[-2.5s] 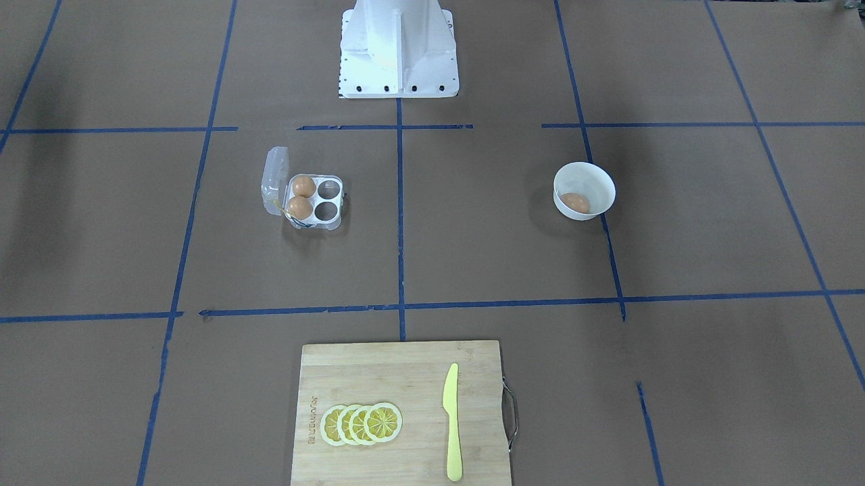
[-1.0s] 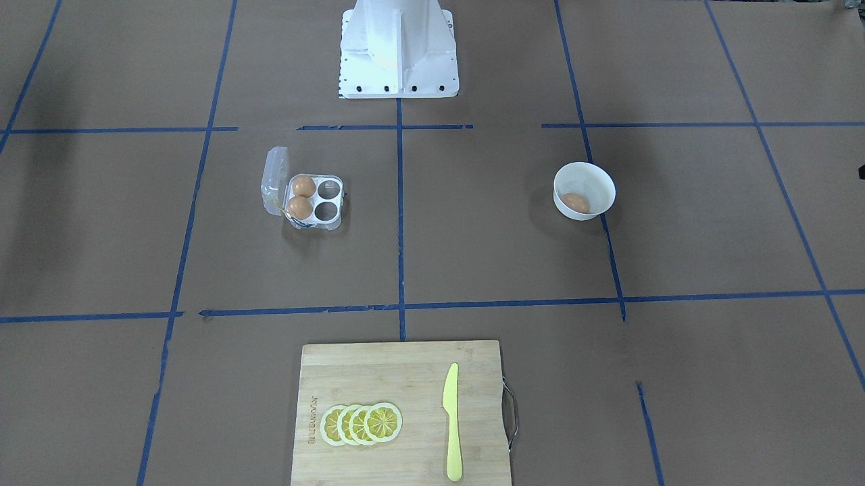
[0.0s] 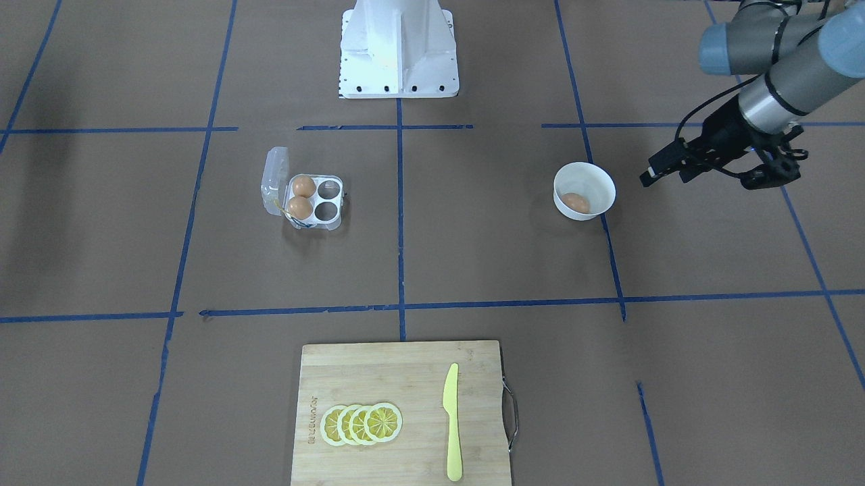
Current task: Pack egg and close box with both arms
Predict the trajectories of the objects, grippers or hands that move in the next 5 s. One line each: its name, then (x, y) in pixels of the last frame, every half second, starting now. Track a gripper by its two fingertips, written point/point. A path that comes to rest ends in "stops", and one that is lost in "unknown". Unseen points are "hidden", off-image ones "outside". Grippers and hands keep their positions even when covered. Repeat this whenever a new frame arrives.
brown egg: (576, 204) (576, 204) (576, 204) (577, 203) (583, 200) (588, 198) (589, 197) (588, 196) (573, 197) (520, 199) (467, 202)
robot's left gripper: (679, 180)/(643, 184) (627, 189)/(597, 205) (602, 187)/(579, 205) (594, 186)/(573, 203) (593, 188)/(573, 204) (591, 188)/(572, 204) (590, 189)/(573, 203) (588, 191)/(574, 203) (585, 188)/(572, 198) (548, 180)/(533, 192) (456, 196)/(438, 206)

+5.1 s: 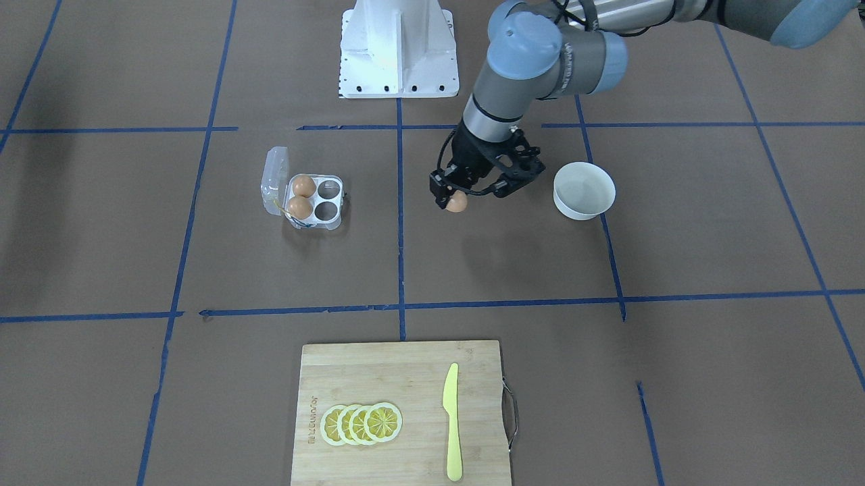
brown egg: (457, 203) (393, 200) (333, 197) (329, 201) (324, 205) stops
robot's left gripper: (434, 198)/(415, 207) (353, 189)/(331, 196) (340, 192)/(317, 198) (335, 198)/(313, 203) (330, 200)/(307, 206) (335, 197)/(300, 204) (343, 194)/(303, 201) (413, 188)/(371, 191) (507, 219)/(464, 218) (574, 242)/(529, 239) (603, 247)/(558, 243)
robot's right gripper: outside outside outside outside outside outside outside (63, 180)/(18, 189) (207, 190)/(166, 196) (340, 167)/(298, 173) (350, 142)/(302, 148)

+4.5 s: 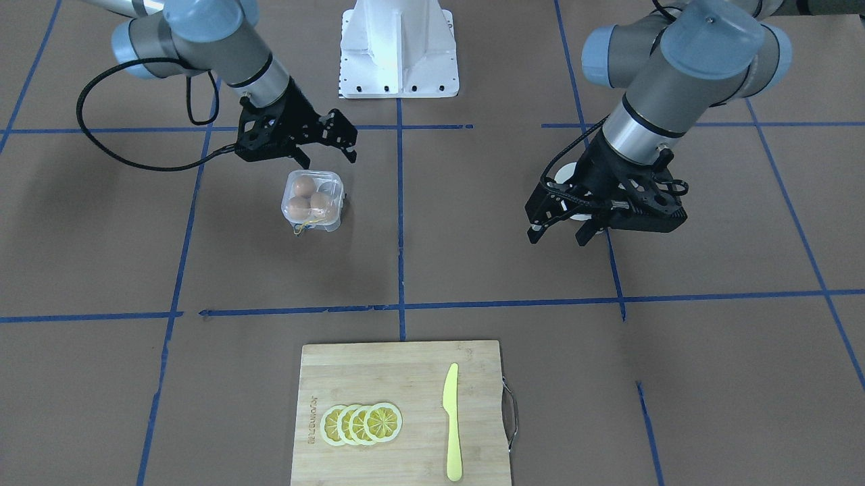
robot's left gripper: (576, 243)/(532, 240) (609, 247)/(563, 243) (697, 243)/(650, 236) (824, 227)/(770, 216) outside outside outside outside outside outside outside
robot's right gripper: (348, 163)/(305, 170) (344, 144)/(296, 149) (198, 161)/(152, 164) (4, 170)/outside outside outside outside outside outside outside outside

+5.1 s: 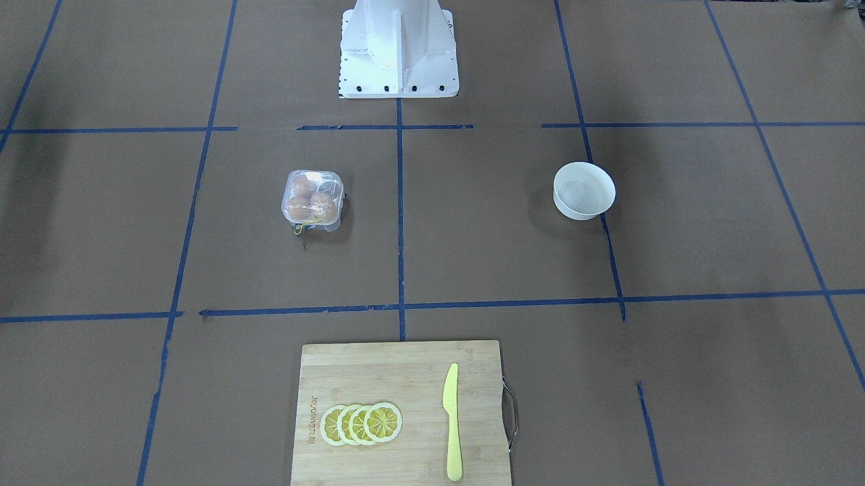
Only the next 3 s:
robot's left gripper: outside outside/(864, 159) outside outside stops

